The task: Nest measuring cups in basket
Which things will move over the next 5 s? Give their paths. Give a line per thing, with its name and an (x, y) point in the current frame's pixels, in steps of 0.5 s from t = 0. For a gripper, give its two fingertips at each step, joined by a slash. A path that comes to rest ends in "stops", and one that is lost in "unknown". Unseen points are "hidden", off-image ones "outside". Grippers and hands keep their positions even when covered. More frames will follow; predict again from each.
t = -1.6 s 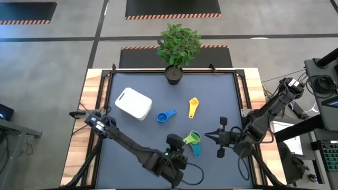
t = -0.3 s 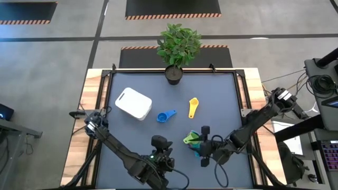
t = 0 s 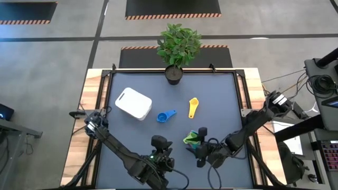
green measuring cup: (192, 139) (193, 140) (194, 142) (199, 145) (203, 148) (198, 146) (197, 146) (197, 146) stops
teal measuring cup: (195, 142) (196, 145) (197, 147) stops
robot's left gripper: (172, 142)/(172, 147) (172, 142)/(172, 147) (172, 142)/(172, 147) (172, 142)/(172, 147) (172, 141)/(173, 147) (173, 140)/(173, 145) (173, 139)/(173, 144) (173, 139)/(173, 144) (173, 139)/(173, 144) (174, 147)/(173, 152) (182, 156)/(182, 156)
robot's right gripper: (186, 147)/(187, 140) (185, 143)/(185, 143) (187, 142)/(187, 142) (192, 145)/(192, 145) (199, 156)/(199, 156) (194, 159)/(194, 158) (193, 157)/(193, 157) (192, 156)/(192, 155) (195, 162)/(195, 160) (208, 162)/(208, 161) (215, 154)/(215, 154)

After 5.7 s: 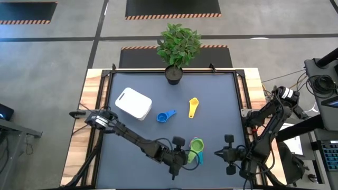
robot's left gripper: (187, 157)/(187, 157) (187, 158)/(187, 158) (190, 160)/(190, 160) (190, 156)/(190, 156) (181, 145)/(181, 145) (166, 131)/(166, 131) (163, 129)/(163, 129) stops
robot's right gripper: (215, 154)/(215, 154) (214, 153)/(214, 153) (214, 153)/(214, 153) (212, 155)/(212, 155) (200, 151)/(200, 151) (189, 141)/(189, 141) (183, 150)/(183, 150) (188, 157)/(188, 157) (193, 158)/(193, 158) (191, 159)/(191, 159) (195, 159)/(195, 159)

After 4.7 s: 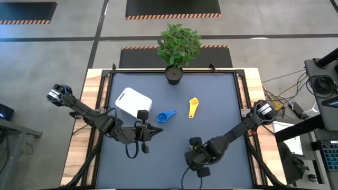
robot's left gripper: (163, 129)/(163, 129) (163, 129)/(163, 129) (163, 129)/(163, 129) (163, 129)/(163, 129) (163, 129)/(163, 129) (163, 129)/(163, 129) (161, 122)/(161, 122) (157, 120)/(157, 120) stops
robot's right gripper: (193, 159)/(193, 159) (194, 160)/(194, 159) (193, 161)/(193, 161) (194, 161)/(194, 160) (206, 158)/(206, 158) (213, 143)/(213, 143) (189, 121)/(189, 121) (173, 113)/(173, 113) (169, 112)/(169, 110) (169, 116)/(167, 108) (170, 119)/(168, 111)

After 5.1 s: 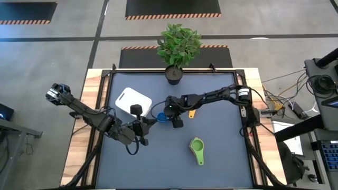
blue measuring cup: (165, 116) (164, 115) (168, 113) (170, 124) (172, 134) (172, 134) (172, 134) (172, 135) (174, 136) (175, 137) (174, 139)
robot's right gripper: (169, 118)/(168, 111) (168, 116)/(168, 111) (172, 117)/(173, 113) (188, 133)/(190, 130) (191, 132)/(193, 130) (175, 133)/(178, 125) (163, 133)/(165, 123) (163, 130)/(164, 121) (165, 133)/(165, 127) (163, 132)/(163, 131) (168, 127)/(168, 127)

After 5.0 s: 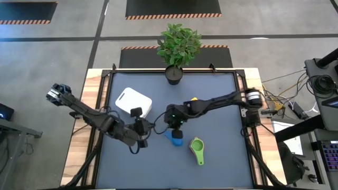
blue measuring cup: (174, 139) (174, 139) (174, 139) (175, 139) (176, 140) (177, 142) (177, 142) (177, 141) (178, 141) (181, 139) (185, 137)
robot's left gripper: (155, 125)/(155, 125) (163, 135)/(163, 135) (163, 129)/(166, 133) (164, 129)/(168, 132) (168, 131)/(168, 132) (169, 131)/(169, 131) (170, 132)/(170, 132) (171, 133)/(171, 133) (171, 134)/(171, 134) (167, 134)/(167, 134) (165, 130)/(165, 130)
robot's right gripper: (168, 127)/(168, 127) (183, 127)/(183, 127) (189, 132)/(189, 132) (189, 132)/(189, 132) (189, 133)/(189, 133) (187, 132)/(187, 132) (178, 136)/(178, 129) (173, 139)/(172, 133) (171, 137)/(171, 137) (173, 134)/(173, 134) (180, 137)/(180, 137)

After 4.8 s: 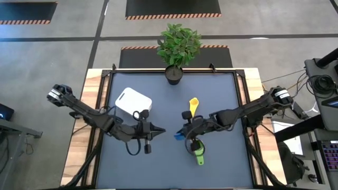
blue measuring cup: (183, 136) (188, 139) (194, 142) (199, 145) (199, 146) (199, 147) (199, 148) (199, 150) stops
robot's right gripper: (177, 134)/(177, 134) (188, 138)/(188, 138) (201, 143)/(201, 143) (200, 147)/(200, 147) (199, 148)/(199, 148) (199, 150)/(199, 150) (199, 153)/(200, 150) (199, 157)/(200, 151) (200, 161)/(200, 155) (203, 166)/(202, 159) (205, 162)/(204, 159)

